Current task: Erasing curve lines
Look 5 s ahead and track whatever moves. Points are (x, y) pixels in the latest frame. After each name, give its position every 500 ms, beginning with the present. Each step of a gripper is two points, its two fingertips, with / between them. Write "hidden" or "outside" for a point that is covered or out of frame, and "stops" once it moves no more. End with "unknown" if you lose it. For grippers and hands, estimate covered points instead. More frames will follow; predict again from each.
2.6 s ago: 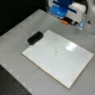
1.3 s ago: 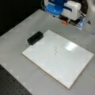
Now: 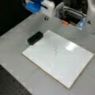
gripper: (36, 14)/(46, 19) (29, 14)/(39, 19) (24, 15)/(34, 20) (22, 19)/(32, 24) (23, 25)/(32, 29) (25, 29)/(34, 33) (26, 29)/(34, 33) (28, 30)/(36, 34) (30, 32)/(37, 36) (30, 35)/(38, 40) (31, 36)/(38, 41)

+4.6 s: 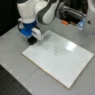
black eraser: (35, 38) (35, 38) (35, 38) (35, 38) (35, 38) (35, 38) (36, 37) (37, 35) (41, 34) (45, 35) (48, 35)
gripper: (31, 35)/(38, 40) (31, 36)/(38, 41) (31, 36)/(38, 41) (31, 35)/(38, 41) (32, 35)/(39, 41) (34, 36)/(38, 40) (34, 36)/(37, 39) (35, 32)/(39, 36) (39, 32)/(42, 35) (44, 32)/(47, 36) (48, 33)/(50, 37)

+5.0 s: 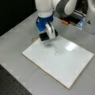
black eraser: (48, 35) (50, 36) (53, 39) (54, 41) (53, 42) (54, 44) (55, 48) (56, 51) (57, 55) (58, 59) (59, 63)
gripper: (48, 33)/(50, 37) (49, 34)/(52, 38) (53, 36)/(55, 41) (53, 39)/(55, 43) (53, 40)/(55, 43) (53, 42)/(55, 46) (54, 45)/(56, 49) (55, 49)/(57, 53) (55, 52)/(57, 56) (56, 56)/(59, 60) (59, 60)/(61, 65)

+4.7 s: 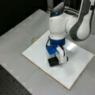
black eraser: (58, 61) (60, 64) (58, 52) (56, 40) (51, 34) (39, 28) (35, 29) (34, 30) (33, 33) (31, 36) (30, 38)
gripper: (57, 58)/(60, 62) (59, 61)/(62, 66) (59, 54)/(61, 59) (56, 36)/(58, 40) (51, 33)/(54, 38) (39, 25)/(43, 29) (35, 26)/(40, 30) (33, 28)/(38, 31) (32, 31)/(37, 34) (30, 34)/(35, 37) (29, 35)/(34, 38)

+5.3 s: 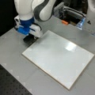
black eraser: (31, 37) (32, 38) (33, 38) (34, 38) (33, 38) (33, 38) (34, 39) stops
gripper: (29, 35)/(34, 38) (32, 36)/(37, 38) (32, 36)/(37, 38) (33, 36)/(37, 38) (32, 35)/(37, 38) (32, 36)/(37, 38) (32, 36)/(37, 39) (31, 35)/(38, 39) (32, 33)/(39, 37) (33, 29)/(40, 34) (41, 31)/(49, 37)

